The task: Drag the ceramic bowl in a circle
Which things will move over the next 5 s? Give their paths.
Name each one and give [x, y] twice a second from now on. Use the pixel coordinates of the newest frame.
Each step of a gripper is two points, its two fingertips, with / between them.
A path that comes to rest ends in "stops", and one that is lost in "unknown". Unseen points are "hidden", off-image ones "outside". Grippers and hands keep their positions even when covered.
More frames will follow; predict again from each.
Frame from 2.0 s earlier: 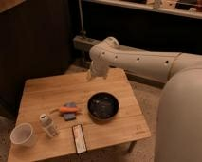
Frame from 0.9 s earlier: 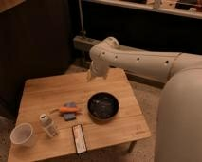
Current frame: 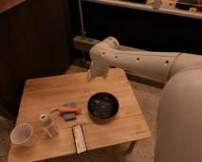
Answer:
black ceramic bowl: [103, 107] [103, 107] [103, 107] [103, 107] [103, 107] [103, 107] [98, 107] [96, 107] [96, 100] [93, 96] [97, 100]
robot's right gripper: [88, 80]/[103, 77] [92, 84]/[108, 81] [104, 91]/[119, 90] [107, 99]/[121, 101] [112, 105]/[126, 107] [104, 105]/[117, 107] [104, 107]/[113, 108] [109, 107]/[110, 107] [111, 97]/[112, 97] [105, 92]/[106, 92] [108, 96]/[109, 96]

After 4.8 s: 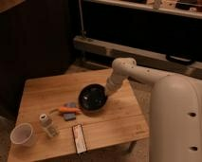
black ceramic bowl: [93, 99] [102, 102] [110, 105] [110, 110] [106, 116] [98, 118] [92, 116] [88, 113] [93, 108] [101, 106] [109, 104]
blue-grey snack packet: [70, 112] [70, 112] [70, 112] [70, 112] [70, 112] [69, 112] [68, 111] [67, 110] stops
robot's right gripper: [106, 95]/[107, 95] [114, 98]/[116, 98] [125, 106]/[126, 106] [125, 106]/[126, 106] [119, 113]/[120, 113] [108, 111]/[109, 110] [100, 109]/[101, 109] [101, 103]/[102, 103] [103, 98]/[104, 97] [112, 97]/[114, 97] [123, 101]/[124, 101]

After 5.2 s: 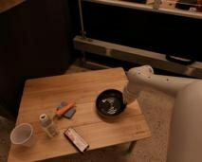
black ceramic bowl: [111, 104] [110, 111] [106, 118] [99, 119] [95, 114] [91, 107] [96, 103] [105, 103] [114, 108] [117, 118] [111, 122]
robot's right gripper: [124, 102]/[125, 102] [125, 108]/[126, 108] [118, 113]/[120, 113] [112, 111]/[113, 111] [106, 106]/[107, 105] [102, 97]/[103, 97] [106, 96]/[107, 95] [119, 99]/[120, 99] [128, 105]/[129, 105] [132, 116]/[133, 116] [125, 117]/[126, 117]

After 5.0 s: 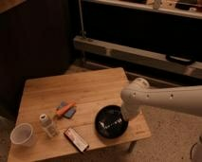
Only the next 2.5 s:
black ceramic bowl: [111, 122] [92, 122] [82, 121] [87, 108] [97, 99] [104, 99]
white and brown candy bar: [76, 140] [76, 140] [70, 143] stops
robot's right gripper: [125, 117]/[126, 117] [103, 114]/[104, 113] [95, 111]/[96, 110] [100, 97]/[101, 97] [108, 93]/[109, 92] [124, 98]/[125, 98]

